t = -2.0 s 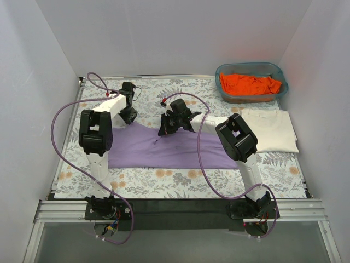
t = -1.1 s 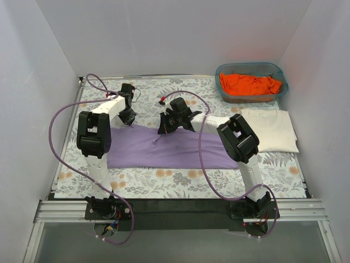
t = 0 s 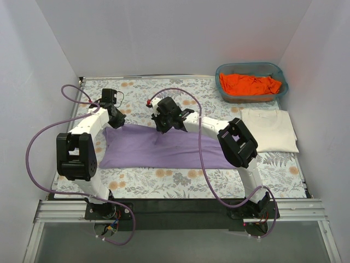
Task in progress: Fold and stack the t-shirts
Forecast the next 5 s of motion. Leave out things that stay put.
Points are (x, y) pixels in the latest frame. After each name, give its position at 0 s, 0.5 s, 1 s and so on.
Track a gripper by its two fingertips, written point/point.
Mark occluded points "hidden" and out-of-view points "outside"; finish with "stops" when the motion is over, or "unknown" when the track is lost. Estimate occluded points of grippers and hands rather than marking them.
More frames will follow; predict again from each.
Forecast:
purple t-shirt: (171, 147) (171, 147) (172, 148) (172, 148) (172, 148) (172, 148) (174, 145) (175, 141) (175, 140) (173, 141) (167, 138)
robot's left gripper: (122, 125)/(123, 124) (121, 125)/(122, 124) (116, 131)/(117, 130) (116, 142)/(118, 140) (111, 135)/(117, 126) (117, 146)/(123, 139) (123, 133)/(129, 126) (142, 97)/(151, 92) (135, 101)/(145, 95) (151, 116)/(158, 112) (156, 104)/(164, 102)
robot's right gripper: (157, 130)/(158, 129) (154, 132)/(155, 131) (154, 137)/(154, 136) (152, 148)/(153, 145) (150, 149)/(153, 144) (183, 152)/(189, 147) (195, 165)/(201, 160) (167, 172)/(172, 165) (190, 173)/(196, 166) (202, 185)/(207, 180) (181, 191)/(185, 185)

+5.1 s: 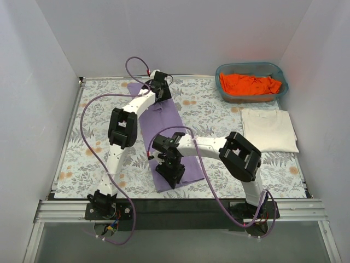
purple t-shirt: (165, 136) (165, 133) (164, 131) (164, 131) (164, 131) (164, 131) (164, 131) (165, 134) (169, 141) (168, 133) (166, 126)
robot's left gripper: (158, 101)/(167, 98) (152, 101)/(167, 97) (141, 139)/(156, 131) (145, 178)/(156, 171) (146, 184)/(156, 178) (146, 185)/(156, 180) (147, 186)/(156, 183) (154, 185)/(156, 184) (156, 193)/(158, 193) (154, 174)/(156, 174) (147, 144)/(148, 144)
robot's right gripper: (172, 188)/(177, 183) (170, 171)/(178, 163) (196, 171)/(206, 167) (194, 170)/(201, 168) (194, 173)/(200, 172) (194, 174)/(198, 173) (194, 174)/(198, 173) (195, 175)/(196, 174) (205, 186)/(206, 186) (201, 161)/(202, 161) (191, 133)/(192, 132)

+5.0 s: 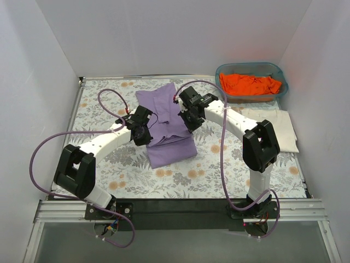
robot's left gripper: (146, 143)/(148, 143) (147, 139)/(149, 139) (144, 139)/(149, 138) (147, 135)/(157, 132) (157, 156)/(160, 155) (157, 159)/(160, 158) (154, 153)/(159, 151) (151, 136)/(155, 134) (158, 154)/(162, 152) (156, 163)/(158, 161) (151, 154)/(154, 152)
robot's right gripper: (190, 132)/(191, 131) (191, 129)/(192, 128) (190, 130)/(192, 129) (184, 126)/(189, 124) (172, 141)/(176, 140) (169, 132)/(173, 131) (175, 118)/(179, 117) (180, 122)/(183, 121) (176, 146)/(179, 146) (187, 153)/(189, 154) (187, 136)/(189, 136)

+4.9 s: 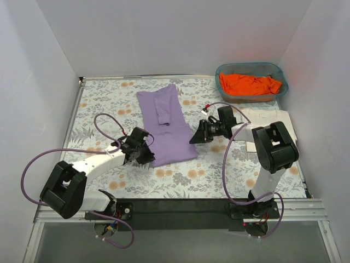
purple t-shirt: (167, 126) (167, 126) (167, 126) (168, 127) (171, 135) (175, 144) stops
robot's left gripper: (152, 159)/(155, 158) (149, 136)/(151, 134) (145, 133)/(149, 130) (161, 142)/(167, 140) (165, 170)/(171, 168) (150, 177)/(165, 171) (147, 184)/(161, 179) (150, 184)/(164, 179) (148, 187)/(163, 183) (153, 188)/(162, 186) (160, 188)/(162, 188)
robot's right gripper: (189, 141)/(191, 142) (182, 125)/(184, 126) (188, 126)/(190, 127) (181, 140)/(185, 139) (189, 168)/(193, 166) (198, 173)/(207, 169) (202, 178)/(210, 175) (202, 181)/(210, 179) (202, 181)/(209, 179) (202, 182)/(208, 180) (203, 183)/(204, 182)

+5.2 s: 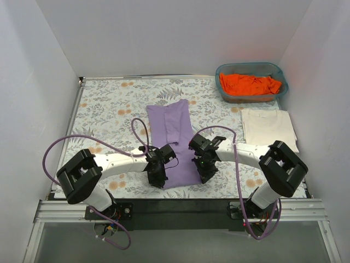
purple t-shirt: (174, 144) (174, 149) (174, 154) (172, 154) (169, 151) (168, 150) (168, 150) stops
robot's left gripper: (160, 187)/(162, 187) (165, 210)/(167, 209) (160, 180)/(161, 179) (149, 151)/(150, 150) (144, 143)/(145, 142) (143, 140)/(146, 138) (137, 135)/(150, 128) (132, 140)/(149, 134) (141, 136)/(149, 135) (147, 132)/(151, 132) (149, 128)/(151, 128)
robot's right gripper: (203, 182)/(204, 182) (214, 196)/(215, 196) (204, 156)/(205, 156) (187, 133)/(187, 133) (181, 128)/(182, 127) (181, 127)/(183, 127) (179, 125)/(184, 122) (180, 127)/(188, 123) (178, 127)/(183, 124) (176, 125)/(180, 122) (180, 122)/(180, 122)

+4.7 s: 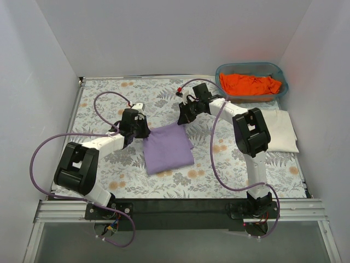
purple t-shirt: (168, 148) (168, 146) (170, 144) (171, 143) stops
robot's left gripper: (148, 131)/(150, 131) (149, 126)/(152, 126) (148, 128)/(157, 127) (145, 116)/(154, 115) (157, 123)/(162, 122) (155, 122)/(163, 120) (158, 128)/(167, 126) (156, 160)/(160, 158) (145, 152)/(157, 148) (148, 148)/(160, 144) (150, 150)/(161, 147)
robot's right gripper: (178, 123)/(179, 123) (181, 119)/(182, 119) (186, 122)/(188, 121) (183, 112)/(187, 111) (176, 122)/(179, 122) (188, 120)/(191, 121) (172, 134)/(175, 134) (183, 157)/(186, 158) (190, 134)/(196, 133) (191, 143)/(199, 143) (190, 145)/(194, 145)

